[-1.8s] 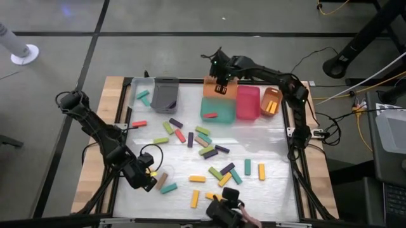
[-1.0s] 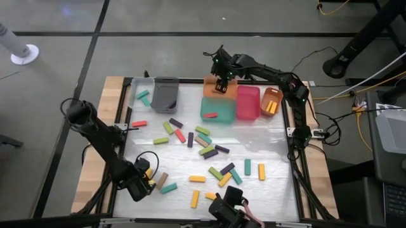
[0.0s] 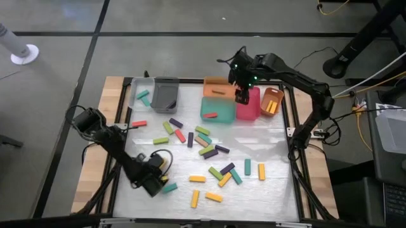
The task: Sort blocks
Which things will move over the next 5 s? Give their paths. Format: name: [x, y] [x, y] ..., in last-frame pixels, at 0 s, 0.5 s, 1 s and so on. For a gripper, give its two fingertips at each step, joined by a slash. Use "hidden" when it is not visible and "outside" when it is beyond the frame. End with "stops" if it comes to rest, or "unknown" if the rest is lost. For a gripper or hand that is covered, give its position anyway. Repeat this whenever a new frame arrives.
yellow block: [163, 164] [190, 153] [212, 151] [213, 153] [214, 154] [215, 156] [221, 147] [244, 118] hidden hidden hidden
robot's left gripper: [159, 167]/[162, 169] [188, 154]/[189, 156] [209, 153]/[209, 156] [210, 156]/[209, 158] [212, 155]/[211, 158] [211, 156]/[210, 159] [214, 146]/[213, 153] [219, 136]/[218, 144] [229, 144]/[228, 151] [228, 145]/[226, 153] [225, 145]/[223, 153]
robot's right gripper: [235, 96]/[237, 87] [239, 125]/[237, 115] [231, 145]/[229, 135] [221, 153]/[219, 143] [218, 159]/[214, 149] [217, 157]/[216, 155] [223, 149]/[223, 147] [248, 116]/[248, 113] [265, 101]/[267, 99] [269, 100]/[272, 98] [267, 104]/[272, 101]

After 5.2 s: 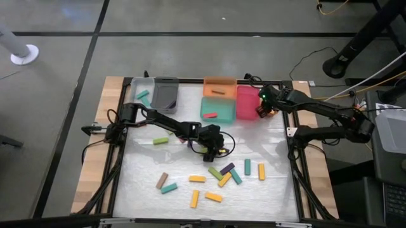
purple block: hidden hidden [182, 117] hidden hidden hidden hidden hidden hidden [163, 102] [163, 102]
teal block: [247, 167] [247, 167] [247, 167] [247, 167] [247, 167] hidden [251, 168] hidden hidden [211, 122] [204, 118]
robot's left gripper: [223, 146]/[222, 152] [224, 143]/[224, 145] [198, 113]/[198, 115] [169, 92]/[170, 93] [164, 93]/[166, 96] [163, 92]/[167, 96] [169, 99]/[173, 103] [184, 106]/[187, 109] [191, 122]/[193, 126] [199, 119]/[202, 125] [202, 119]/[206, 125]
robot's right gripper: [265, 105]/[271, 101] [258, 101]/[263, 97] [249, 127]/[253, 122] [249, 147]/[253, 142] [245, 160]/[250, 156] [244, 164]/[249, 161] [245, 163]/[248, 161] [233, 159]/[235, 156] [216, 133]/[218, 129] [210, 118]/[213, 114] [199, 116]/[202, 112]

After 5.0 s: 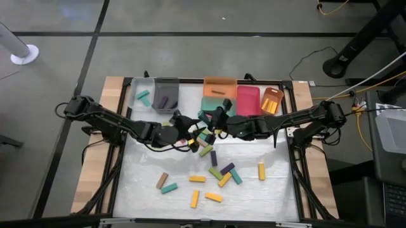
robot's left gripper: [202, 119]/[206, 125] [202, 114]/[206, 119] [204, 116]/[205, 118] [191, 111]/[192, 113] [146, 87]/[148, 88] [141, 84]/[143, 85] [141, 91]/[143, 92] [144, 94]/[149, 96] [147, 97]/[152, 99] [147, 95]/[152, 97] [154, 98]/[158, 100]
robot's right gripper: [199, 116]/[202, 112] [196, 121]/[198, 116] [196, 122]/[198, 116] [196, 124]/[200, 113] [212, 131]/[215, 121] [214, 155]/[215, 146] [234, 167]/[238, 159] [237, 179]/[242, 171] [235, 182]/[240, 174] [237, 181]/[239, 178] [221, 163]/[222, 158]

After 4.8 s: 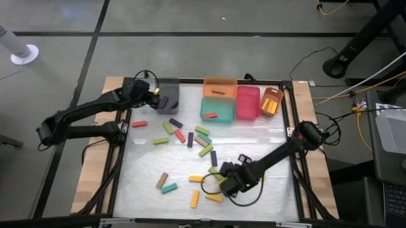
teal block: hidden [178, 118] [173, 110] [171, 103] [172, 102] [172, 103] [171, 104] hidden hidden hidden [139, 102]
robot's left gripper: [150, 93]/[154, 95] [156, 101]/[160, 103] [159, 102]/[162, 103] [164, 101]/[167, 103] [167, 100]/[170, 102] [167, 100]/[170, 102] [170, 102]/[171, 103] [163, 100]/[164, 101] [145, 97]/[148, 99] [147, 98]/[152, 101] [169, 108]/[171, 113]
robot's right gripper: [232, 175]/[233, 172] [194, 136]/[195, 132] [173, 109]/[174, 105] [171, 107]/[173, 103] [174, 106]/[176, 103] [173, 108]/[175, 104] [171, 109]/[173, 105] [172, 113]/[176, 106] [192, 125]/[194, 118] [201, 144]/[201, 136] [209, 155]/[208, 147]

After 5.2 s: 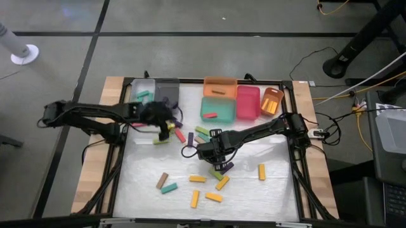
red block: [180, 136] [180, 136] [181, 136] [191, 129] [205, 116] [212, 109] stops
robot's left gripper: [178, 121]/[178, 127] [183, 133]/[180, 139] [183, 135]/[181, 140] [187, 134]/[187, 137] [210, 117]/[210, 120] [211, 104]/[212, 110] [205, 105]/[206, 112] [187, 111]/[188, 116] [181, 114]/[182, 119] [173, 116]/[174, 121] [152, 115]/[154, 119]
robot's right gripper: [215, 155]/[214, 147] [224, 153]/[223, 145] [224, 153]/[223, 145] [231, 149]/[230, 140] [236, 144]/[236, 135] [228, 147]/[230, 139] [214, 153]/[219, 147] [211, 157]/[217, 152] [211, 156]/[218, 152] [211, 155]/[214, 153] [192, 145]/[195, 141]

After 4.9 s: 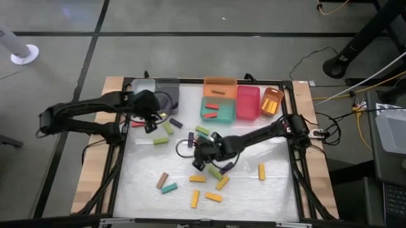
purple block: hidden [174, 108] [171, 93] [170, 92] stops
robot's left gripper: [156, 115]/[158, 119] [144, 117]/[147, 121] [144, 117]/[146, 121] [144, 117]/[146, 121] [141, 126]/[143, 130] [142, 122]/[146, 125] [143, 123]/[147, 126] [154, 125]/[158, 127] [161, 124]/[164, 127] [158, 123]/[160, 128] [159, 127]/[160, 129]
robot's right gripper: [198, 151]/[201, 147] [171, 105]/[173, 102] [168, 91]/[171, 88] [167, 92]/[171, 86] [165, 93]/[168, 86] [169, 101]/[171, 95] [173, 110]/[174, 104] [177, 112]/[177, 104] [192, 116]/[192, 108] [199, 126]/[199, 118] [210, 147]/[209, 137]

